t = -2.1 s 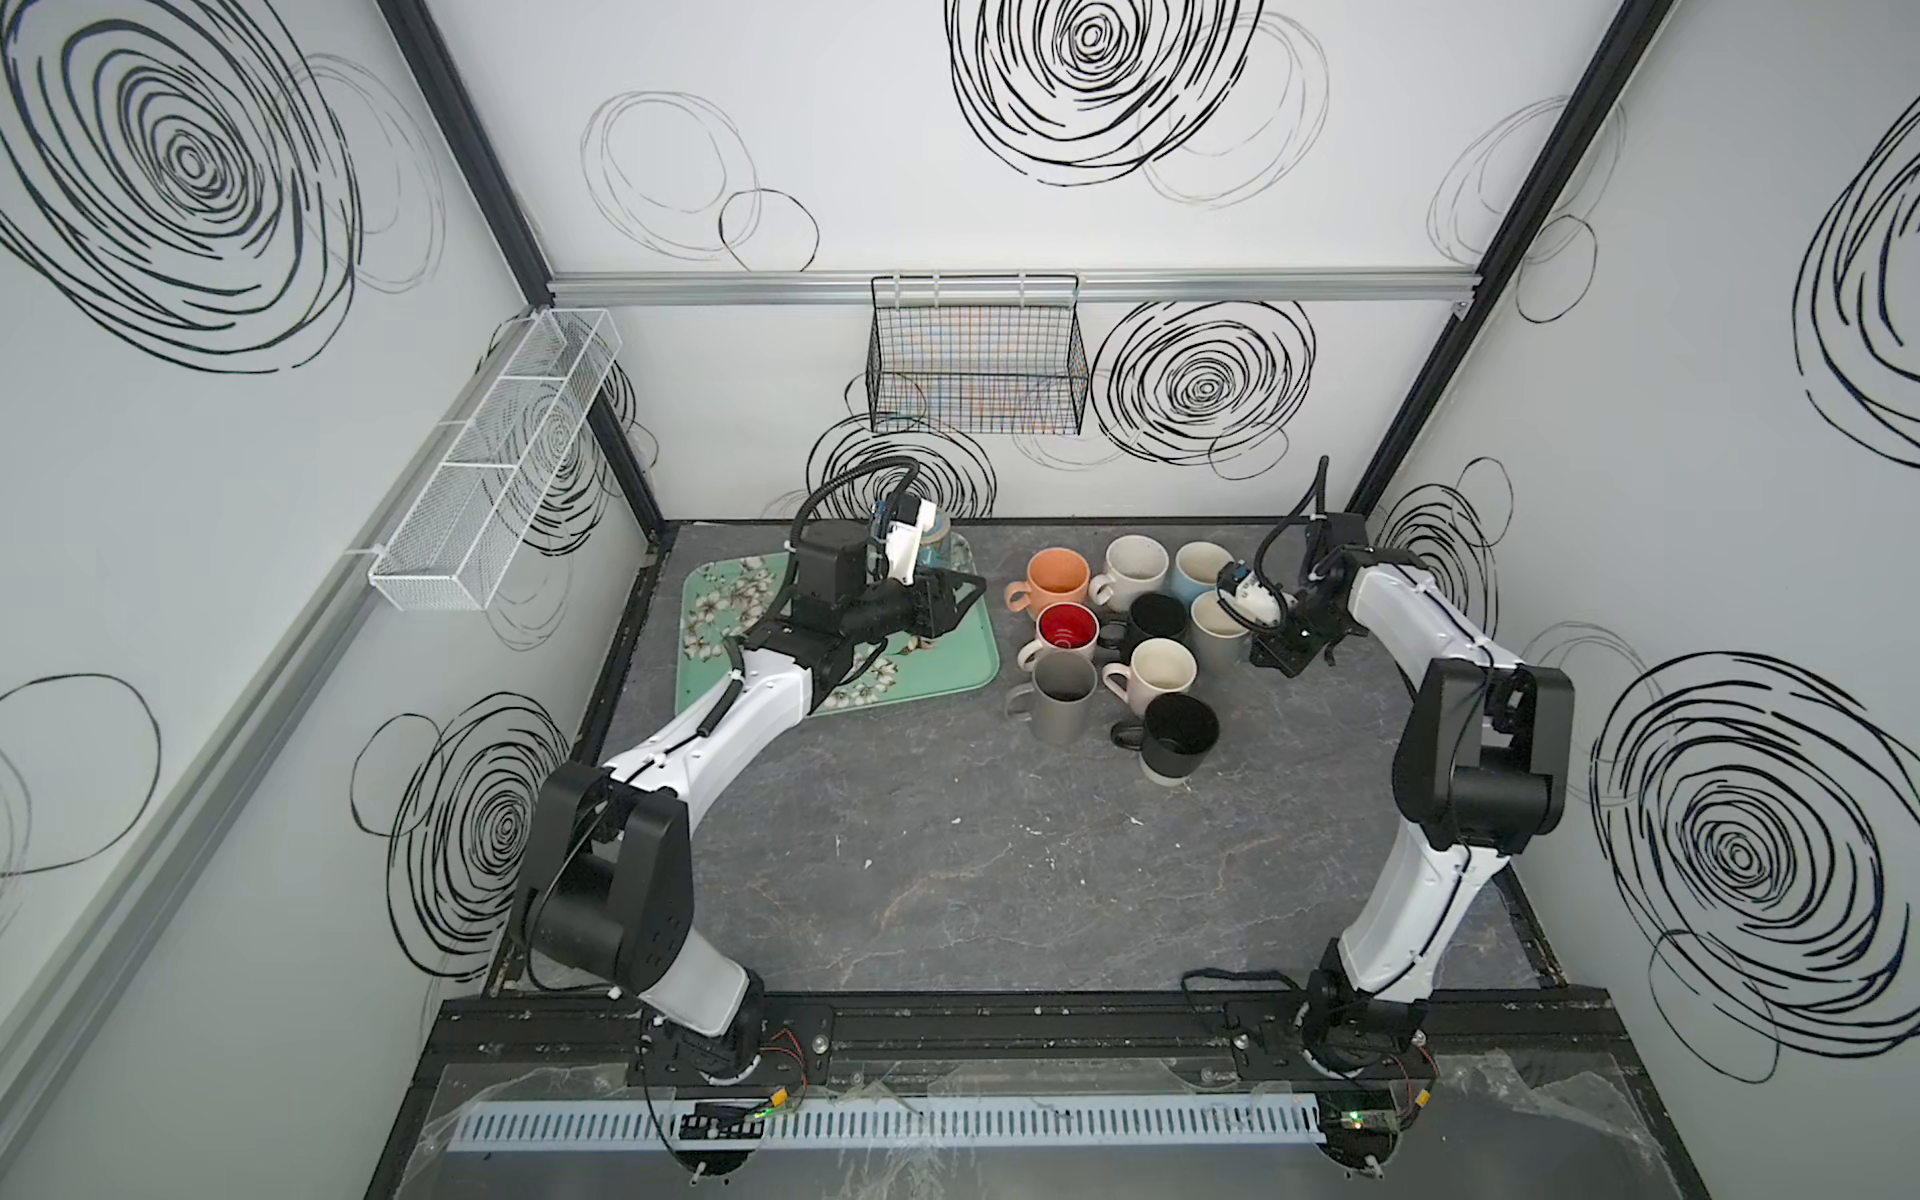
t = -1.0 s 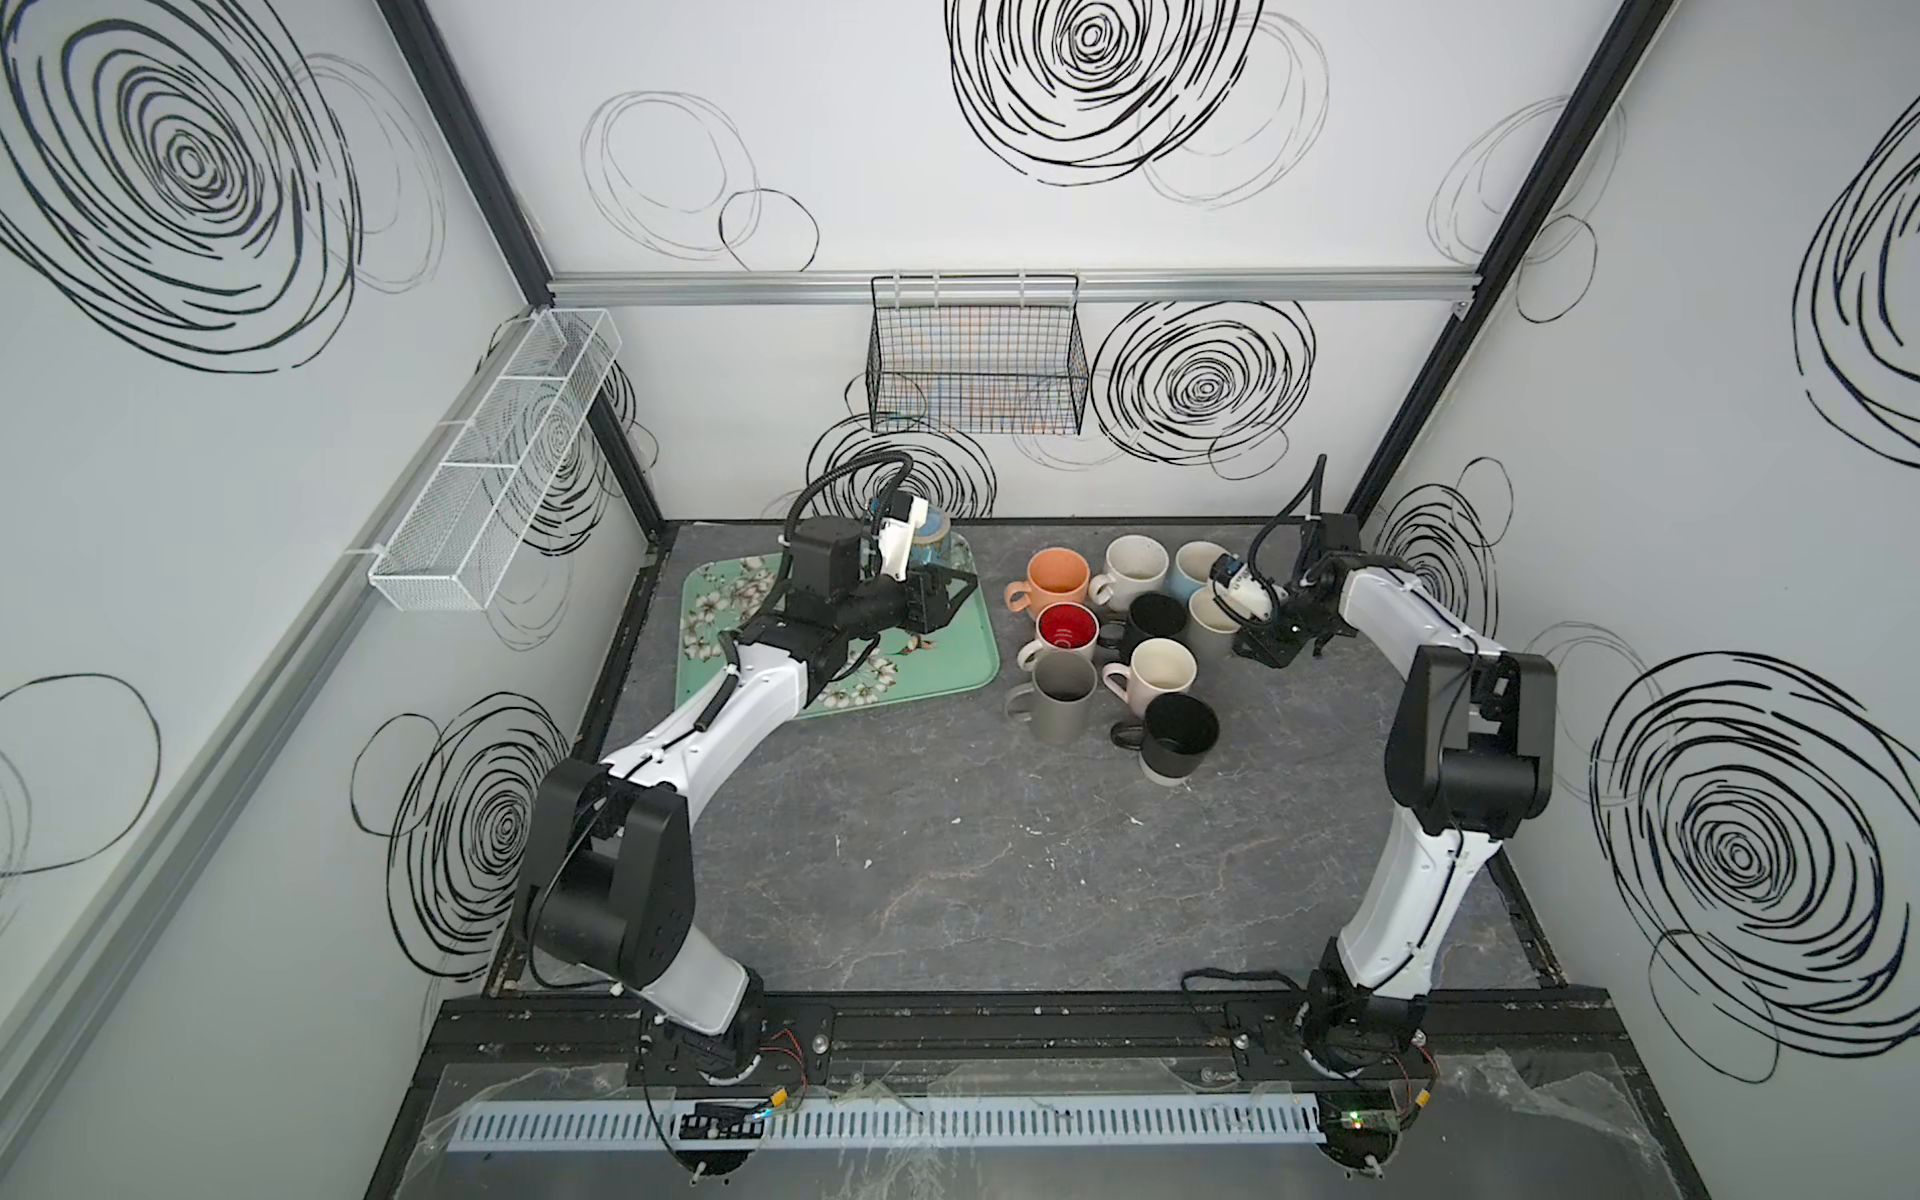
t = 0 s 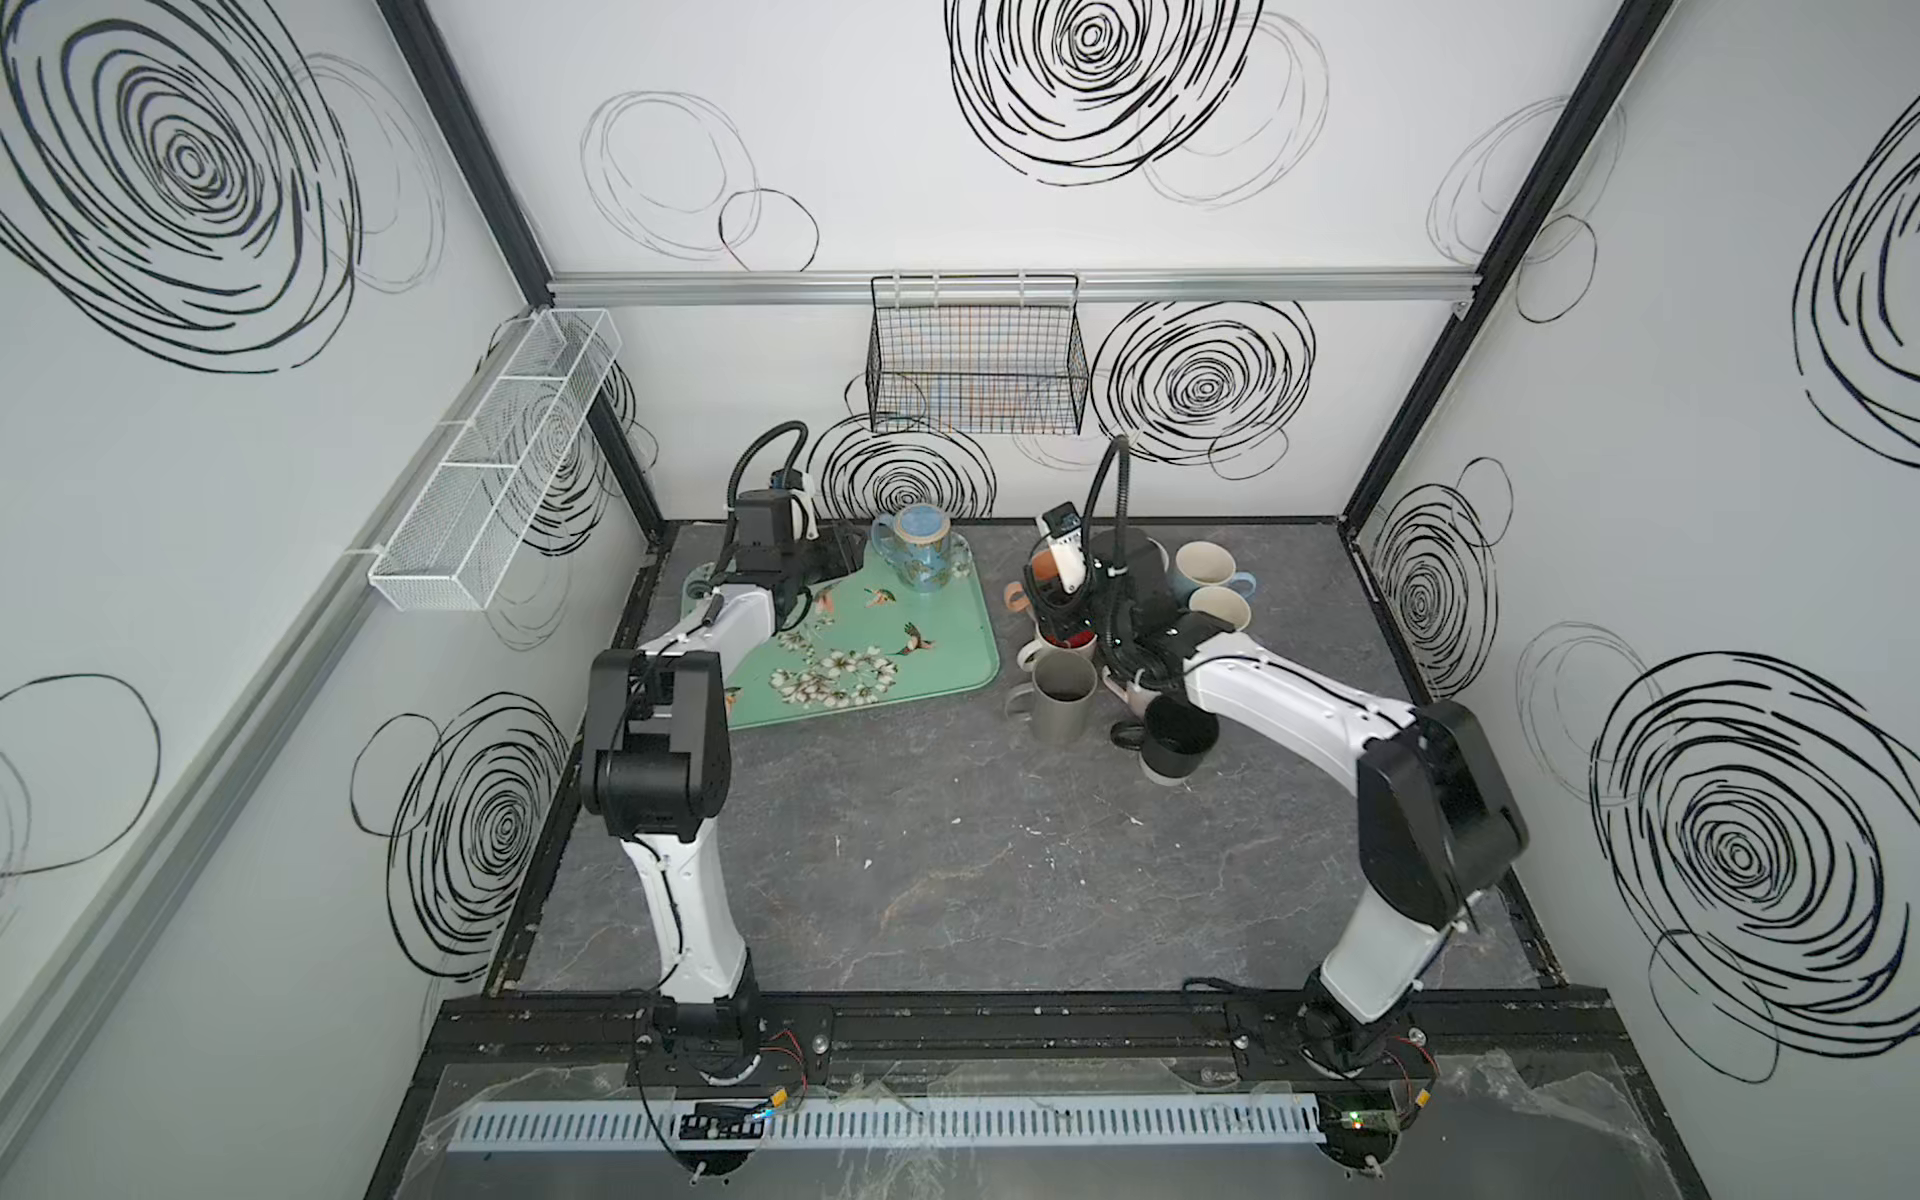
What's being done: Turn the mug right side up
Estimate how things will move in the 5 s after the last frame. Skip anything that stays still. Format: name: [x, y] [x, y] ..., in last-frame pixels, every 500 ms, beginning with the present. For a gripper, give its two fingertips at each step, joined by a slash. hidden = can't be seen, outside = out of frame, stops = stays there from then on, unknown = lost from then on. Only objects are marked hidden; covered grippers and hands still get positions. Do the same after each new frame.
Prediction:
blue butterfly mug: [921, 546] [921, 546] [929, 549] [938, 554] [945, 565] [945, 569] [943, 580] [926, 560] [900, 518] [916, 490] [960, 497]
robot's left gripper: [833, 545]/[865, 536] [847, 528]/[875, 518] [882, 492]/[907, 484] [900, 537]/[919, 529] [905, 585]/[935, 584] [905, 581]/[937, 589] [929, 591]/[938, 594] [904, 635]/[914, 636] [885, 581]/[892, 579] [912, 538]/[914, 537] [941, 540]/[941, 539]
robot's right gripper: [1026, 584]/[1069, 562] [964, 574]/[1001, 576] [954, 557]/[989, 561] [952, 561]/[986, 564] [970, 569]/[1006, 570] [992, 585]/[1030, 585] [1009, 588]/[1047, 588] [1024, 576]/[1061, 579] [1019, 588]/[1050, 592] [987, 571]/[1006, 569] [972, 556]/[987, 556]

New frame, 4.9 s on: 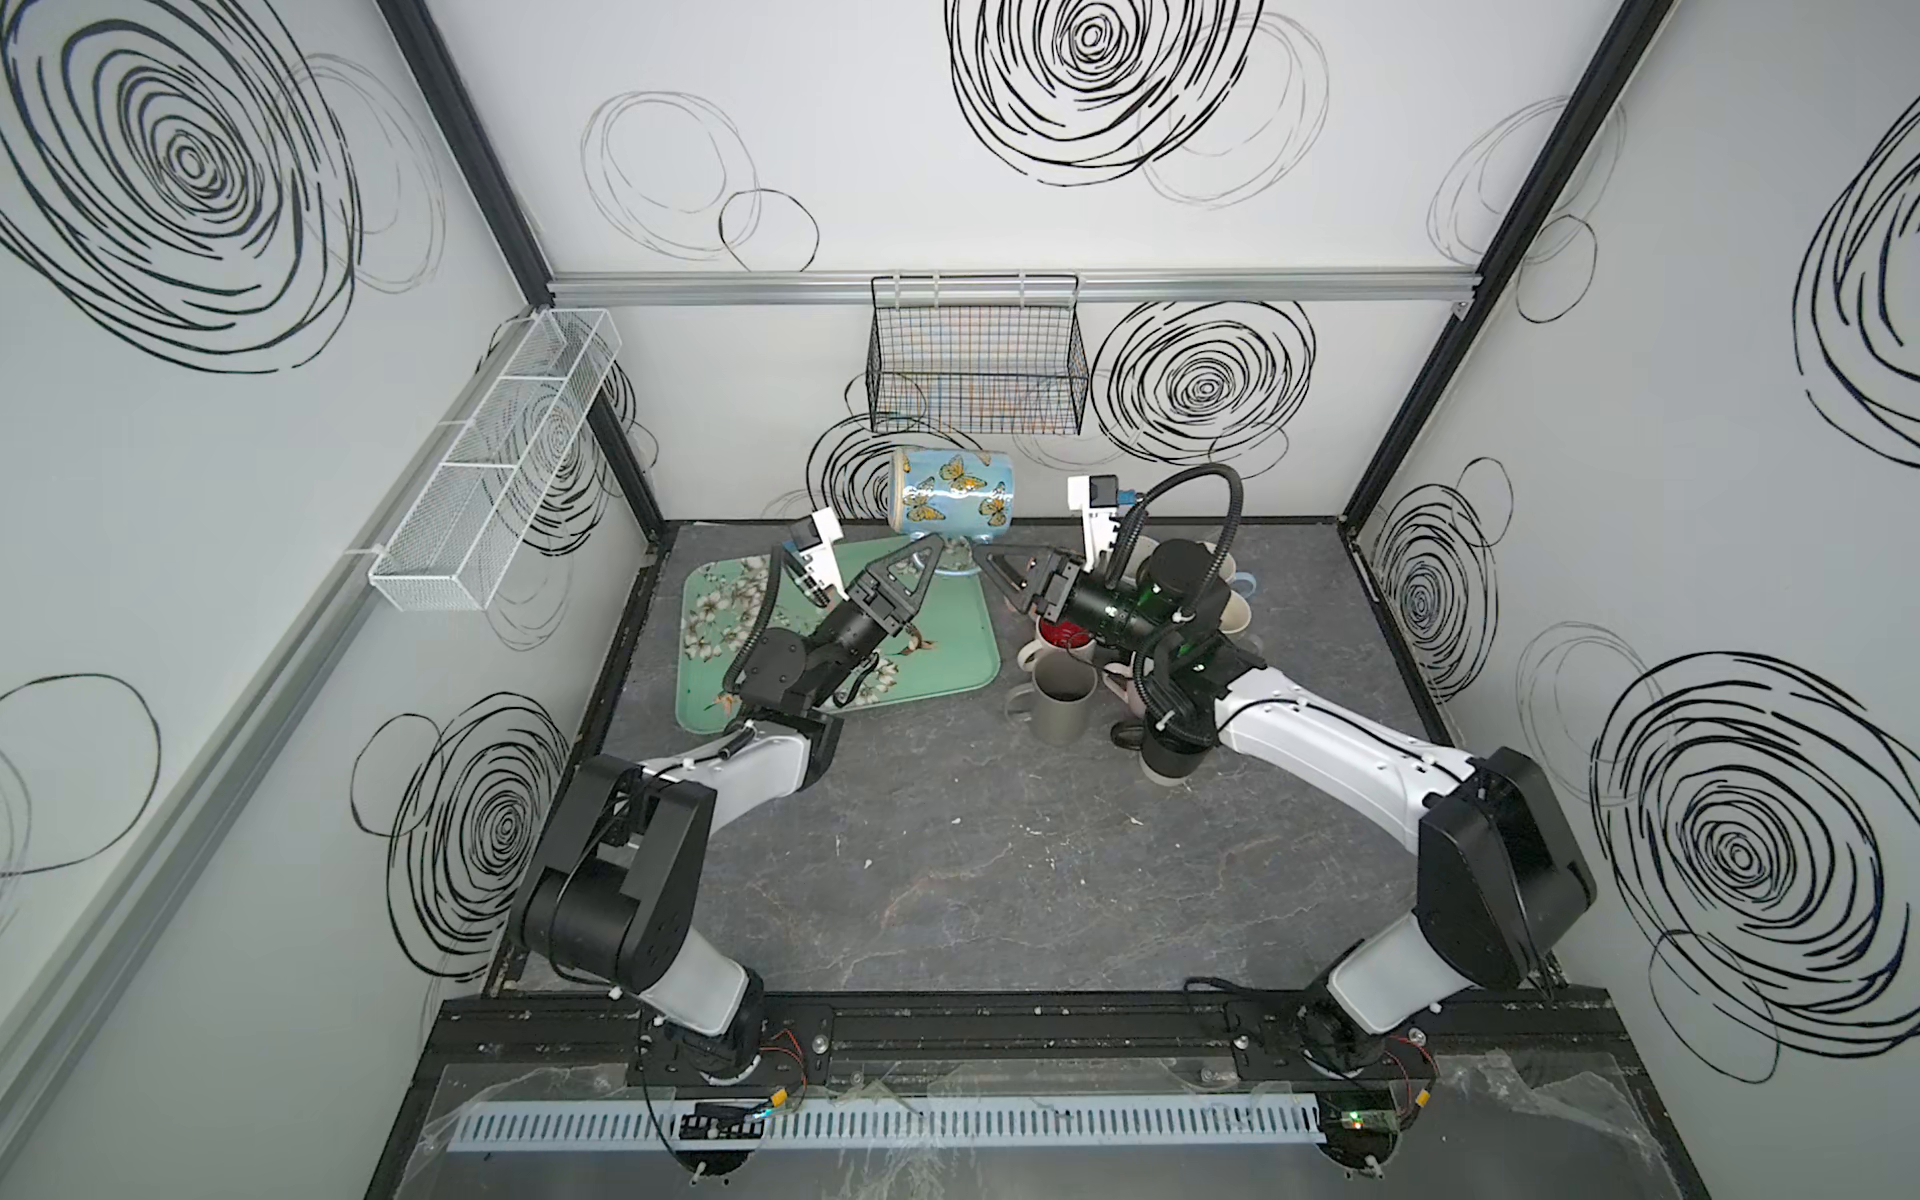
blue butterfly mug: [954, 495] [975, 501] [989, 499] [984, 504] [1020, 484] [1171, 511] [1222, 581] [1264, 653] [1272, 695] [1251, 686] [1238, 670]
robot's left gripper: [939, 540]/[940, 540] [959, 546]/[960, 545] [974, 544]/[974, 544] [965, 552]/[969, 554] [936, 566]/[954, 573] [964, 585]/[986, 590] [997, 605]/[1024, 615] [982, 631]/[1016, 649] [972, 635]/[1006, 652] [967, 639]/[1000, 656] [957, 637]/[991, 652]
robot's right gripper: [974, 557]/[990, 555] [975, 554]/[987, 556] [988, 547]/[990, 547] [987, 553]/[988, 552] [1033, 530]/[1038, 525] [1188, 551]/[1197, 542] [1291, 646]/[1302, 640] [1319, 690]/[1332, 683] [1288, 722]/[1298, 714] [1267, 717]/[1277, 709] [1255, 696]/[1264, 687]

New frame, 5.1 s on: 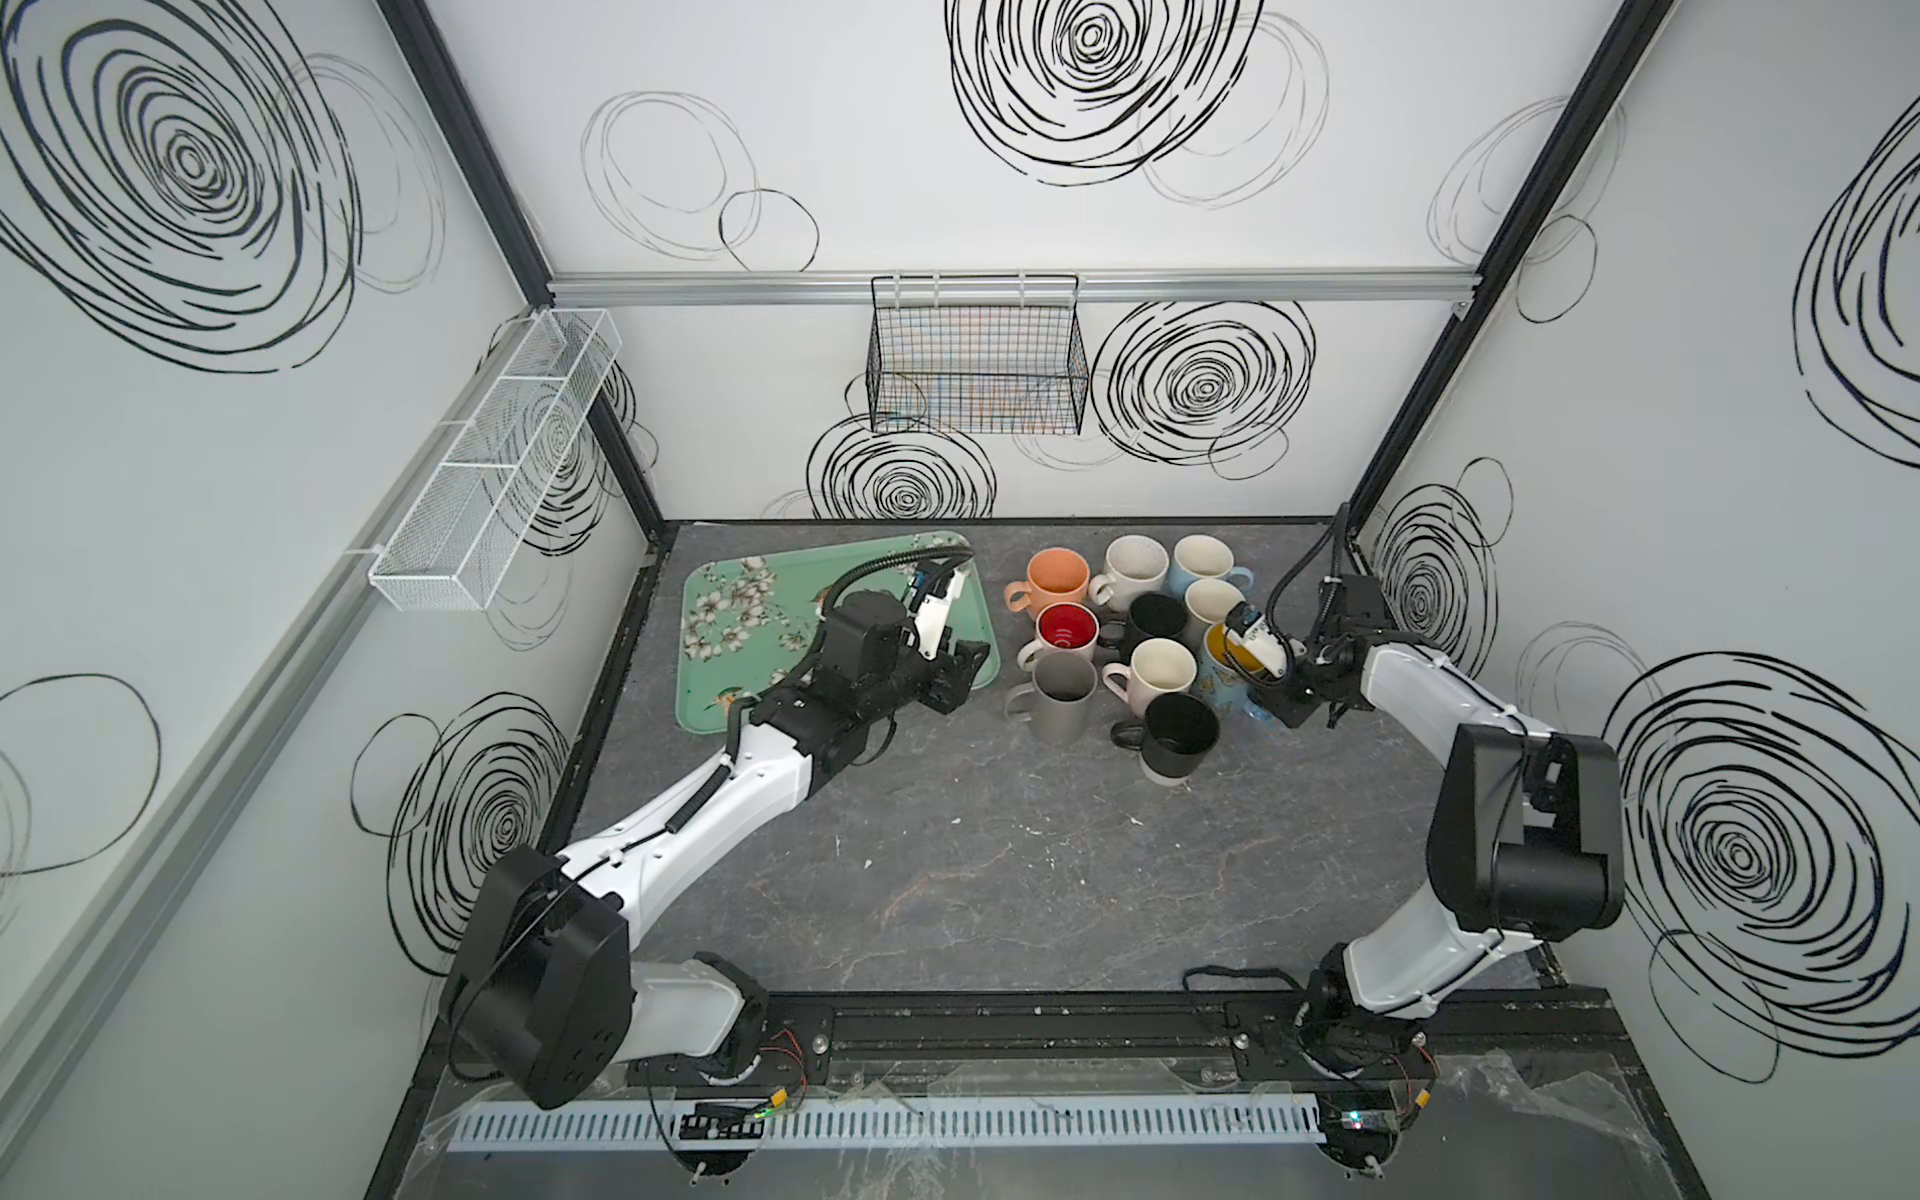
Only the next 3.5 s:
robot's left gripper: [952, 633]/[987, 649] [915, 626]/[957, 643] [729, 607]/[809, 610] [673, 685]/[755, 666] [706, 723]/[782, 707] [720, 694]/[796, 684] [726, 699]/[801, 692] [745, 679]/[818, 679]
robot's right gripper: [1250, 697]/[1266, 680] [1259, 667]/[1305, 624] [1276, 657]/[1357, 637] [1279, 693]/[1355, 705] [1273, 696]/[1348, 706] [1246, 697]/[1318, 699] [1242, 685]/[1315, 689] [1243, 679]/[1314, 684]

